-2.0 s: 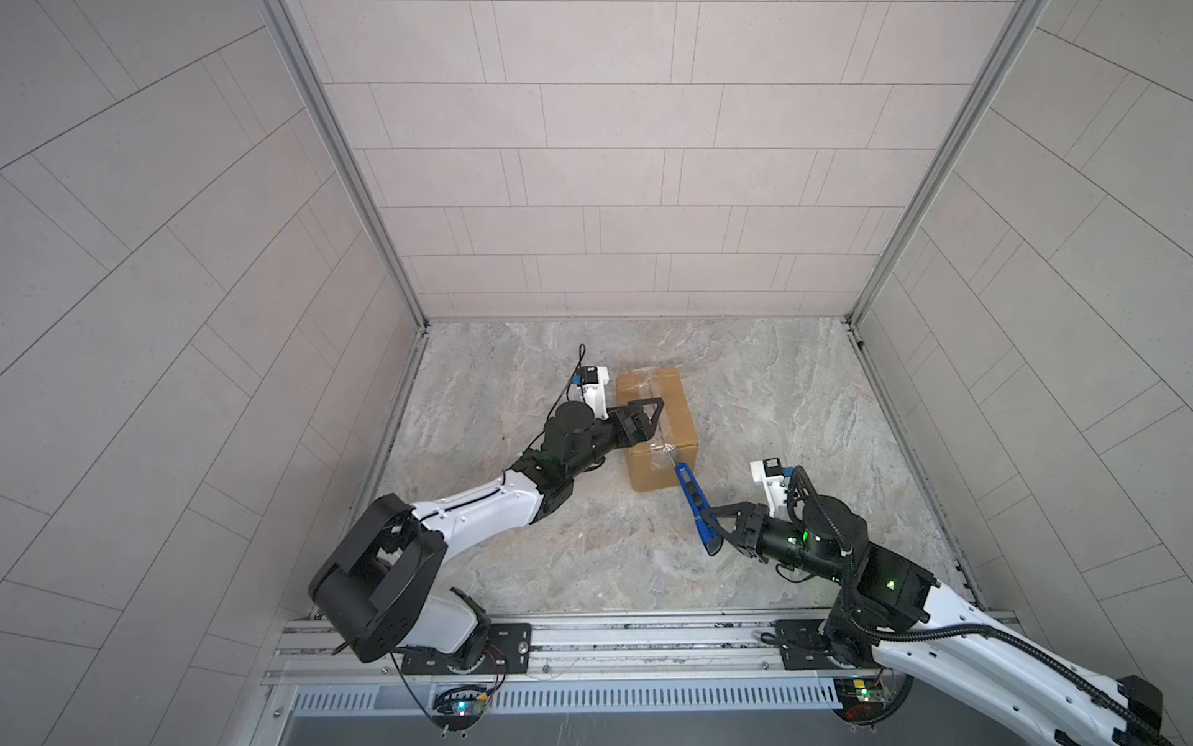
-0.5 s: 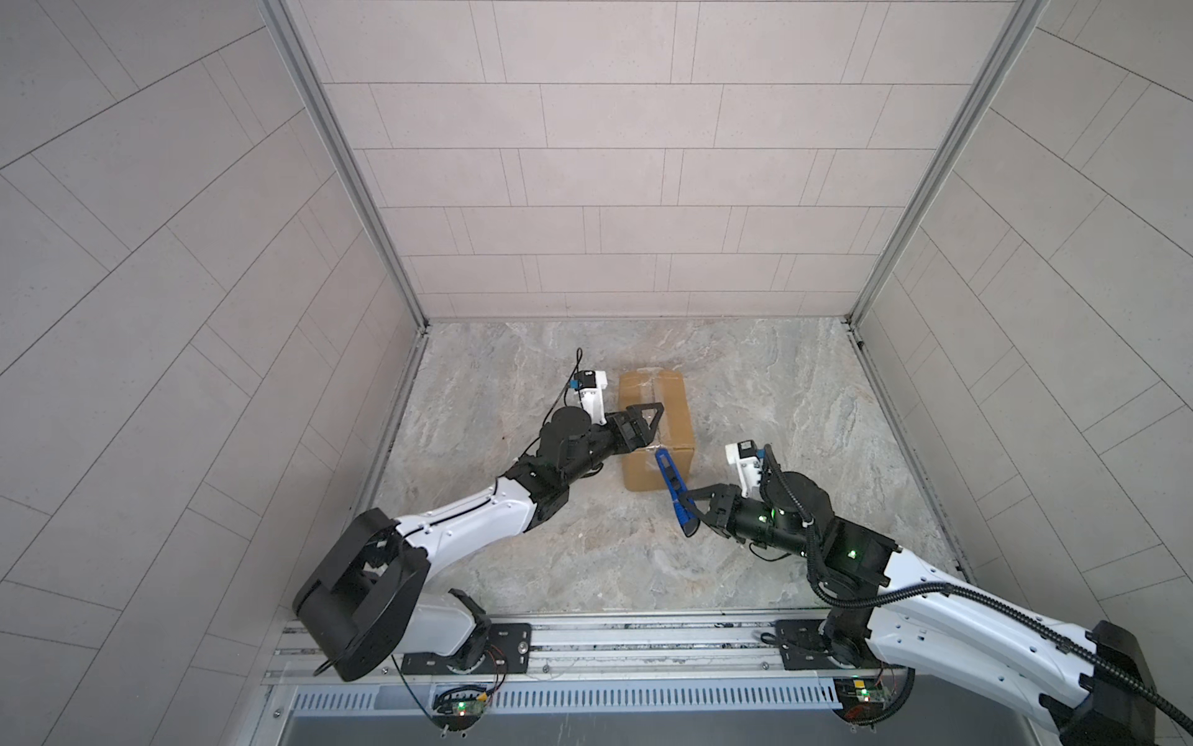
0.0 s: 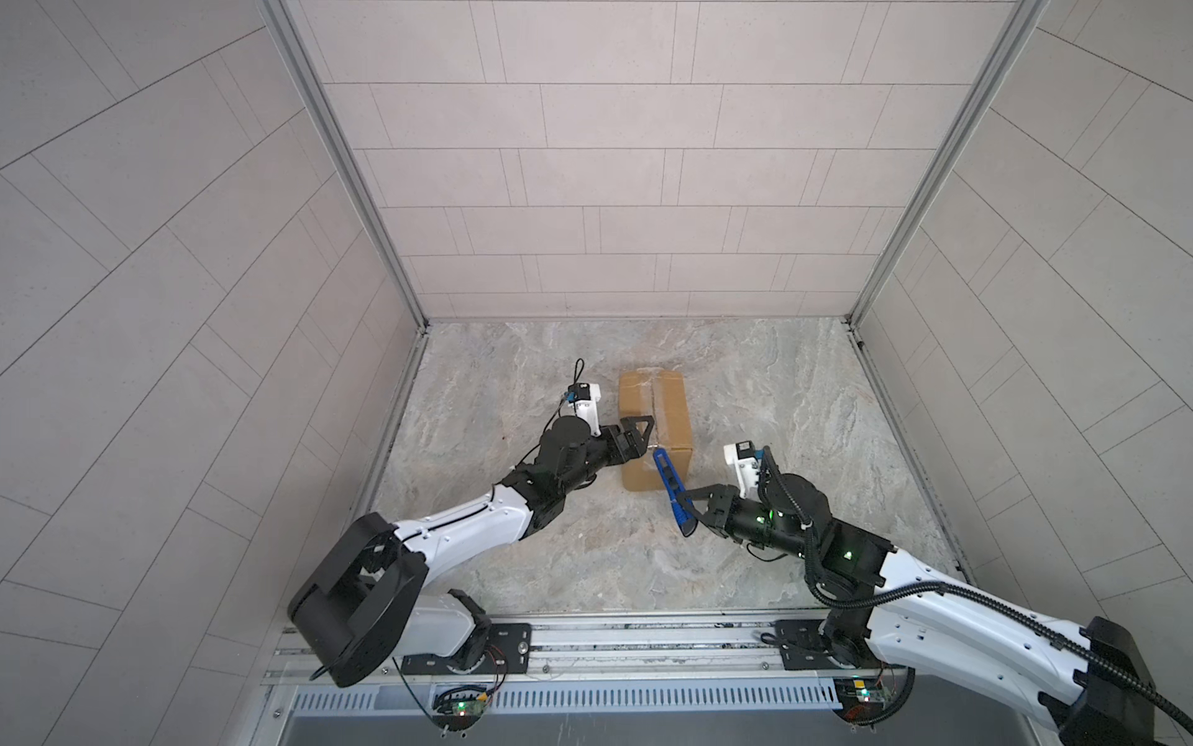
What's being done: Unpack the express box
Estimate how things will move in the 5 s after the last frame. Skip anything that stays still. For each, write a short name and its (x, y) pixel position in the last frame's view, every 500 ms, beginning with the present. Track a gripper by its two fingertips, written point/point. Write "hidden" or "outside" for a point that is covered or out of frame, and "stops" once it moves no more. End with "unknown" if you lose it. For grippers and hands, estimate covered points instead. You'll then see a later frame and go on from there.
brown cardboard box: (656, 429) (665, 425) (675, 421) (676, 417) (676, 415) (681, 420) (687, 427) (694, 436) stops
blue utility knife: (673, 489) (669, 485) (683, 479) (686, 476) (686, 475) (684, 483) (697, 494) (738, 503) (744, 464) (742, 411) (732, 386)
left gripper: (652, 418)/(645, 448) (660, 418)/(652, 449) (671, 424)/(662, 457) (675, 426)/(666, 460) (677, 428)/(670, 461) (681, 430)/(674, 464) (681, 429)/(674, 462) (673, 416)/(665, 448) (647, 416)/(641, 449) (617, 417)/(612, 452) (602, 427)/(601, 462)
right gripper: (682, 492)/(692, 515) (677, 489)/(686, 509) (691, 484)/(698, 506) (692, 482)/(699, 504) (689, 483)/(697, 503) (688, 489)/(696, 508) (701, 500)/(710, 520) (746, 512)/(754, 534) (750, 465)/(757, 489) (745, 402)/(751, 430) (731, 377)/(737, 400)

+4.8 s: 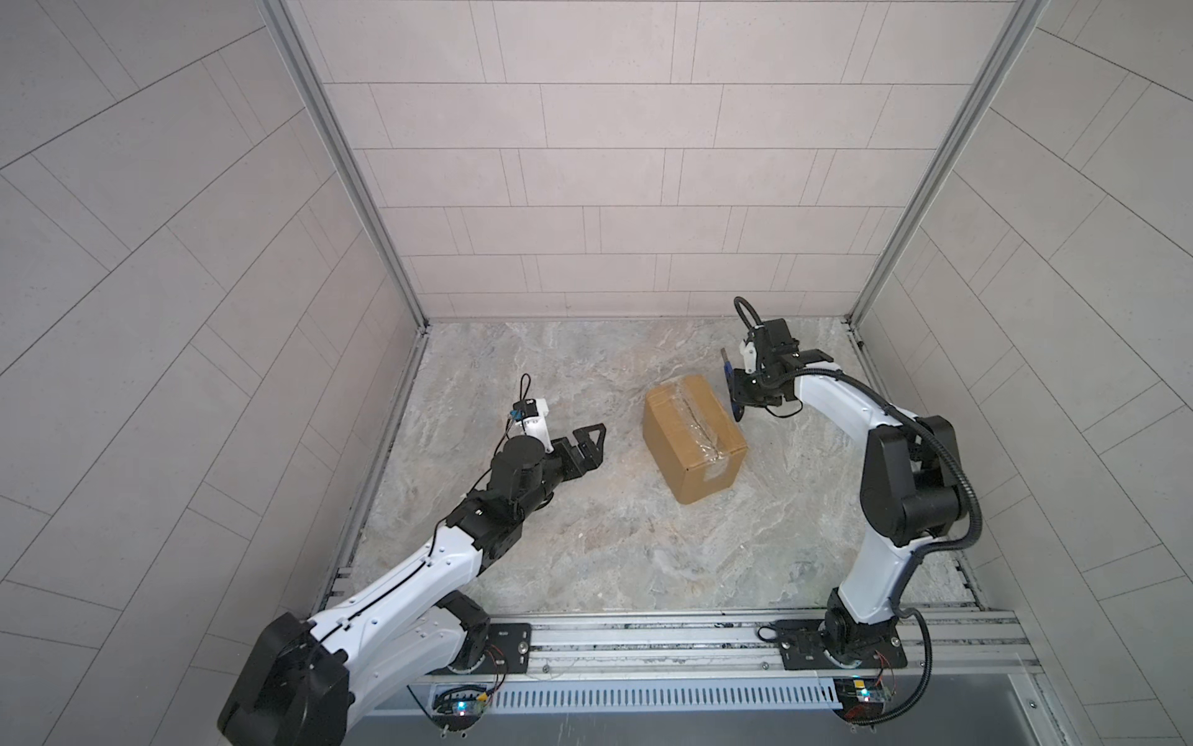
brown cardboard box: (693, 438) (693, 438) (693, 438) (693, 438) (693, 438) (692, 438) (666, 449) (656, 453) stops
left gripper: (604, 425)/(602, 461) (600, 429)/(598, 464) (598, 429)/(598, 464) (598, 430)/(597, 464) (599, 431)/(597, 464) (600, 431)/(598, 464) (623, 416)/(616, 447) (639, 424)/(629, 451) (642, 433)/(634, 459) stops
right gripper: (733, 377)/(738, 401) (729, 377)/(734, 399) (727, 377)/(733, 399) (727, 377)/(734, 399) (724, 383)/(732, 404) (718, 397)/(727, 418) (703, 403)/(712, 424) (677, 423)/(687, 453) (647, 440)/(659, 474) (634, 438)/(650, 470) (627, 436)/(644, 467)

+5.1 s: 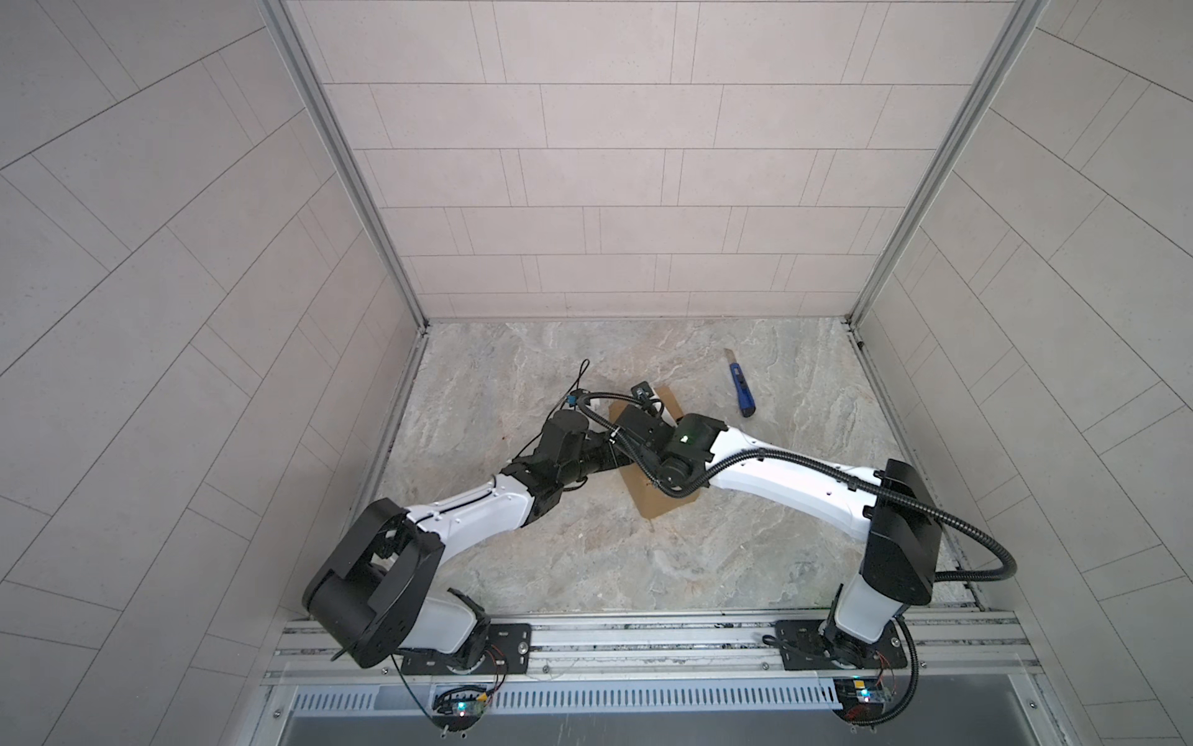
left gripper: (638, 435)/(632, 461) (639, 435)/(634, 459) (639, 435)/(634, 459) (638, 435)/(632, 461) (638, 435)/(632, 461) (642, 429)/(633, 458) (643, 427)/(634, 457) (645, 425)/(635, 454) (640, 408)/(636, 436) (645, 424)/(641, 448) (640, 429)/(636, 453)
right gripper: (626, 436)/(643, 466) (634, 431)/(651, 461) (636, 431)/(652, 461) (630, 433)/(647, 463) (630, 433)/(647, 463) (653, 422)/(667, 451) (686, 405)/(698, 435) (709, 406)/(716, 434) (703, 414)/(707, 440) (698, 431)/(701, 459) (701, 416)/(710, 446)

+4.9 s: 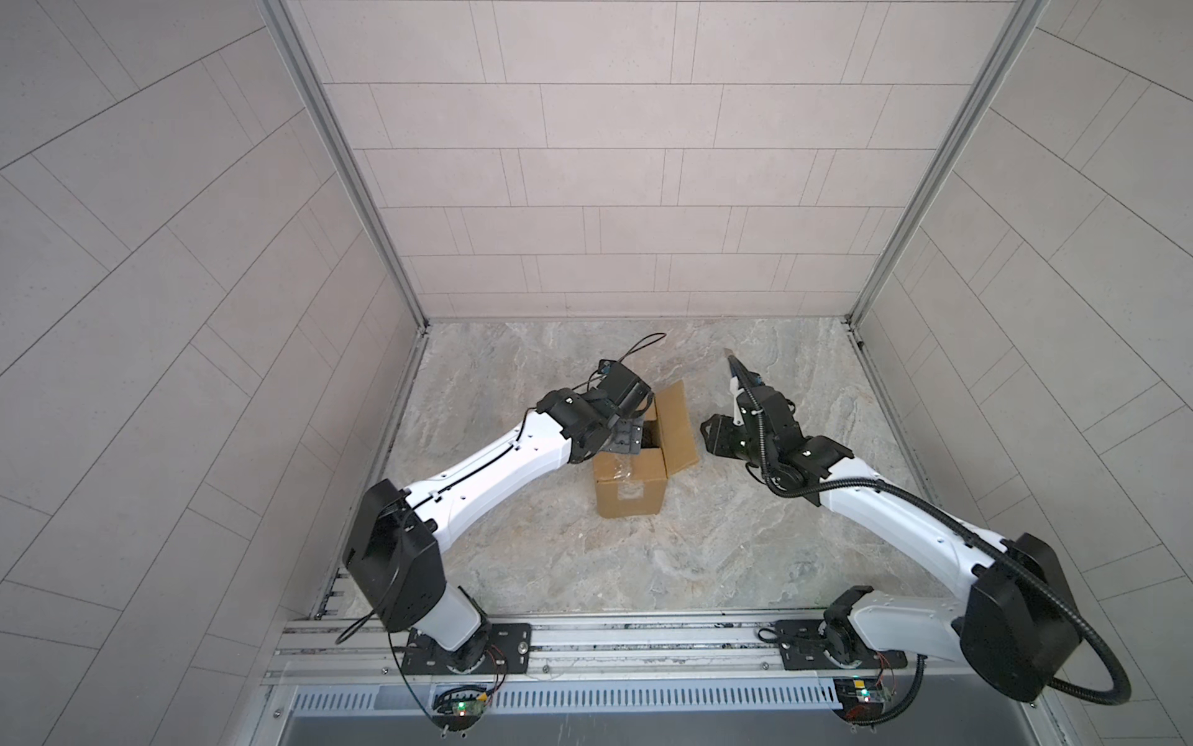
brown cardboard box: (632, 453) (628, 455) (628, 453) (617, 454) (606, 455) stops
left gripper: (641, 429)/(638, 453) (638, 431)/(632, 451) (638, 429)/(632, 449) (620, 425)/(615, 447) (606, 418)/(602, 444) (618, 405)/(612, 435) (631, 426)/(625, 446) (632, 435)/(622, 451) (629, 435)/(618, 450) (607, 424)/(597, 444) (580, 419)/(576, 447)
right gripper: (701, 425)/(708, 453) (701, 392)/(714, 425) (678, 420)/(692, 448) (676, 427)/(691, 455) (673, 431)/(688, 459) (665, 413)/(681, 444) (670, 413)/(685, 446) (676, 411)/(690, 446) (677, 412)/(692, 448) (676, 410)/(692, 447) (647, 402)/(666, 442)

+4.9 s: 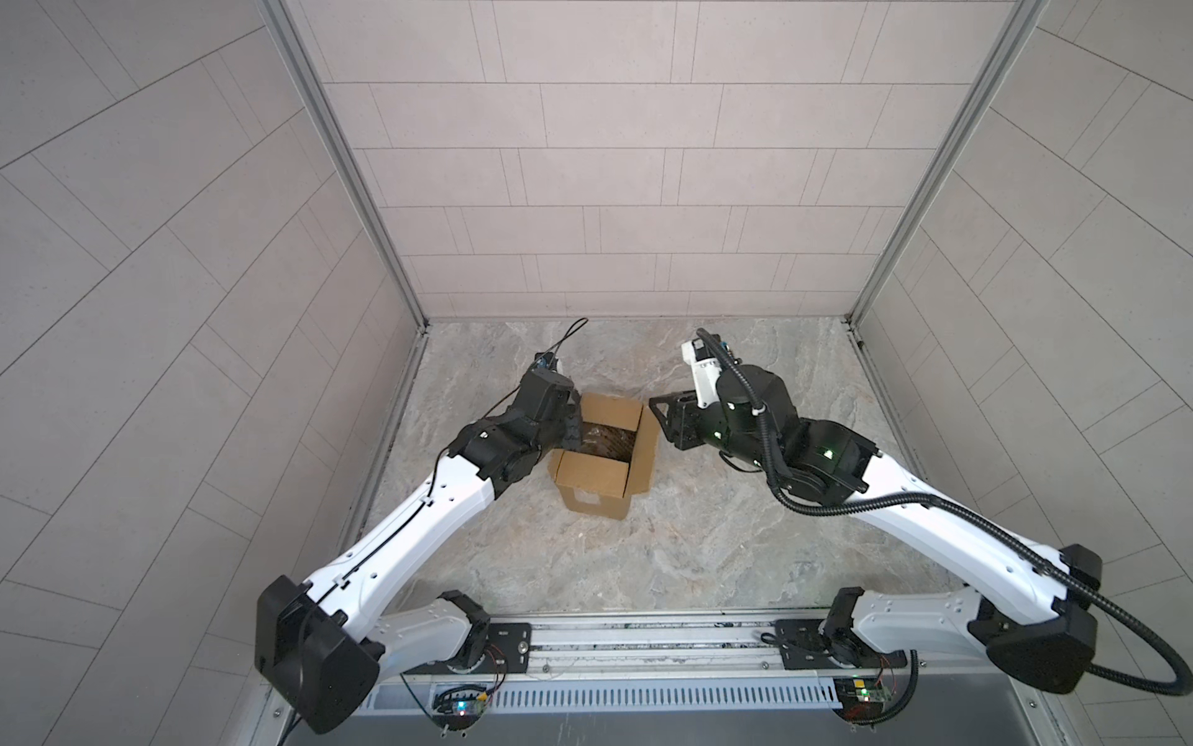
brown cardboard box: (602, 455) (617, 449) (632, 442) (633, 443) (627, 442) (619, 436) (615, 433) (611, 434) stops
clear bag with brown contents: (604, 444) (617, 440) (630, 436) hidden hidden (591, 395) (623, 400) (677, 407) (713, 417) (689, 430) (677, 434)
left gripper: (580, 420)/(576, 448) (582, 416)/(574, 447) (585, 412)/(572, 446) (584, 416)/(572, 448) (579, 413)/(569, 446) (570, 411)/(564, 443) (566, 408)/(564, 438) (565, 402)/(565, 431) (562, 396)/(565, 423) (564, 390)/(564, 416) (564, 374)/(563, 408)
right gripper: (649, 399)/(669, 440) (633, 421)/(648, 455) (617, 442)/(626, 470) (610, 442)/(621, 469) (602, 441)/(612, 468) (597, 424)/(604, 458) (629, 408)/(633, 444) (684, 399)/(685, 433) (716, 396)/(716, 427) (682, 409)/(686, 437) (715, 405)/(717, 433)

